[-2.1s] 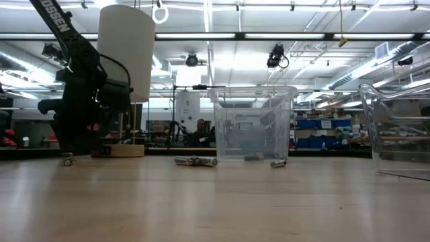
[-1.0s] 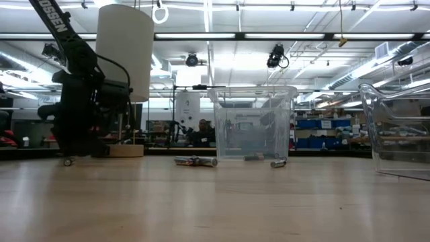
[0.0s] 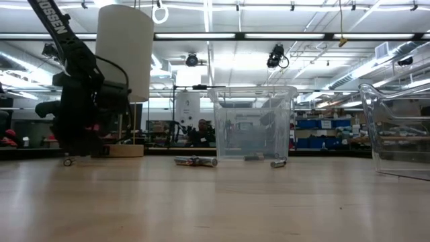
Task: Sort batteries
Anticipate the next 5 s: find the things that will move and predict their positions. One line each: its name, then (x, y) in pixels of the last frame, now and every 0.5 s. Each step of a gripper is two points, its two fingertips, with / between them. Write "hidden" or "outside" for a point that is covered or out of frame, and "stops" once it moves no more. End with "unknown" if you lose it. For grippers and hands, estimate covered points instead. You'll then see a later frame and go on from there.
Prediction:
black and copper battery: (64, 154) (61, 155) (58, 155) (58, 155) (58, 155) (67, 155) (82, 155) (87, 155) stops
robot's left gripper: (66, 152)/(66, 152) (63, 158)/(63, 158) (64, 147)/(64, 147) (58, 149)/(58, 149) (55, 151)/(55, 151) (59, 154)/(59, 154) (72, 145)/(72, 145) (81, 144)/(81, 144) (76, 148)/(76, 148) (85, 143)/(87, 144) (82, 150)/(86, 152)

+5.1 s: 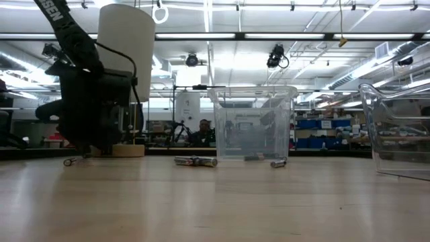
robot's left gripper: (80, 151)/(84, 153) (86, 152)/(91, 154) (87, 150)/(91, 152) (83, 155)/(87, 157) (83, 154)/(88, 156) (83, 161)/(83, 162) (89, 150)/(89, 150) (79, 130)/(80, 131) (74, 134)/(78, 137) (84, 141)/(84, 141) (121, 135)/(121, 135)

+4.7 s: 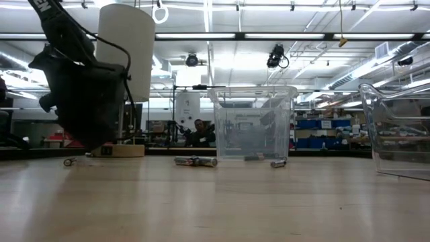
black and copper battery: (89, 155) (89, 155) (89, 155) (89, 155) (89, 155) (89, 155) (89, 155) (89, 155) (85, 156) (77, 156) (68, 157)
robot's left gripper: (85, 144)/(85, 144) (120, 117)/(120, 117) (90, 105)/(90, 105) (77, 122)/(77, 122) (75, 132)/(75, 132) (85, 138)/(85, 138) (84, 146)/(84, 146) (88, 150)/(88, 150) (89, 157)/(89, 157) (86, 152)/(86, 152) (74, 153)/(75, 153)
robot's right gripper: outside outside (283, 7)/(285, 13) (282, 9)/(283, 15) (283, 14)/(284, 19) stops

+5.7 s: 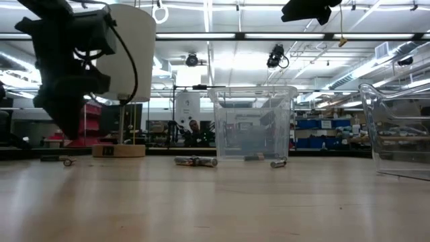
black and copper battery: (54, 159) (48, 160) (42, 160) (38, 161) (39, 160) (42, 157) (68, 127) (128, 61) hidden (223, 34) (224, 45)
robot's left gripper: (73, 140)/(74, 139) (50, 142)/(53, 143) (47, 149)/(44, 152) (41, 156)/(35, 159) (29, 166)/(25, 169) (35, 162)/(34, 162) (55, 137)/(55, 137) (143, 44)/(143, 44) (195, 2)/(195, 2) (220, 32)/(221, 32) (229, 48)/(229, 48)
robot's right gripper: (283, 12)/(283, 18) (283, 12)/(283, 18) (283, 12)/(283, 18) (283, 12)/(283, 18) (283, 12)/(283, 18) (283, 12)/(284, 18) (285, 14)/(285, 19) (286, 15)/(286, 20) outside/(296, 3) outside/(301, 1) outside/(301, 5)

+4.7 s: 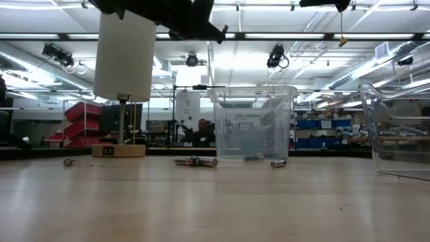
black and copper battery: (223, 34) (225, 52) (227, 71) (231, 81) (234, 86) (234, 89) (234, 89) (237, 107) (241, 131) (245, 154) (245, 159)
robot's left gripper: (222, 39)/(222, 39) (232, 55)/(232, 55) (230, 79)/(231, 79) (231, 80)/(231, 80) (233, 91)/(233, 91) (232, 92)/(232, 92) (232, 92)/(232, 92) (231, 92)/(233, 91) (231, 92)/(234, 91) (242, 52)/(245, 51) (197, 25)/(197, 23)
robot's right gripper: outside/(302, 2) (301, 1)/(302, 6) (303, 4)/(303, 9) stops

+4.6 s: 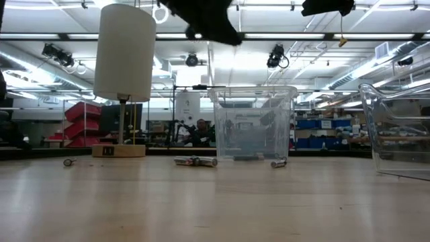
robot's left gripper: (237, 43)/(241, 42) (177, 33)/(177, 32) (123, 61)/(119, 62) (113, 78)/(111, 82) (122, 61)/(122, 64) (108, 45)/(108, 48) (105, 50)/(104, 52) stops
robot's right gripper: (303, 7)/(304, 12) (303, 6)/(304, 11) outside outside (221, 7)/(223, 12) (209, 65)/(213, 67) (203, 126)/(207, 123) (207, 149)/(211, 144) (205, 152)/(211, 147) (205, 163)/(212, 157) (208, 165)/(212, 163)

